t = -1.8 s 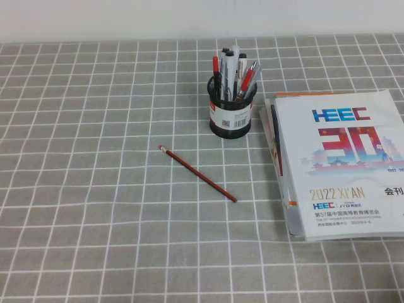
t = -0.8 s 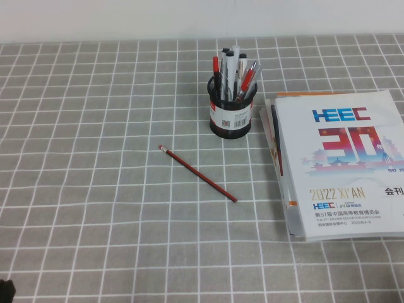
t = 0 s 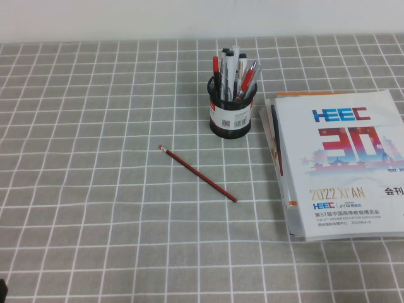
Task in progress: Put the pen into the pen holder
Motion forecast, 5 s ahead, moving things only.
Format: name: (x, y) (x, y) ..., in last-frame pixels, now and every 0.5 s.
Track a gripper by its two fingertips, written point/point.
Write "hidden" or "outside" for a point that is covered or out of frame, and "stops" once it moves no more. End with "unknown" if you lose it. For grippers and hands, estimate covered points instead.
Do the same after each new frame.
robot's right gripper: outside outside outside outside (309, 180)/(309, 180) (236, 147)/(236, 147) (205, 170)/(213, 163) (203, 182)/(211, 174) (206, 190)/(212, 183) (204, 170)/(204, 170) (207, 167)/(208, 167)

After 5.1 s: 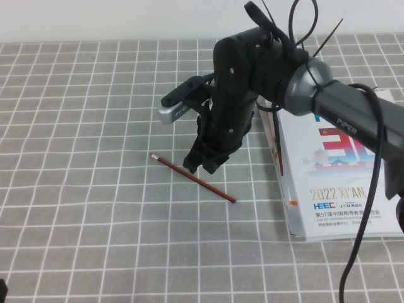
red pencil with eraser: (193, 178) (193, 178) (190, 172) (180, 128) (189, 54) (211, 44) (227, 44) (219, 73) stops
robot's right gripper: (210, 167)/(212, 165) (207, 192)/(214, 184) (211, 193)/(214, 190) (181, 140)/(182, 139) (204, 76)/(205, 75) (236, 47)/(237, 47) (227, 74)/(230, 73) (227, 66)/(234, 65) (301, 64)/(301, 64) (379, 174)/(379, 174) outside

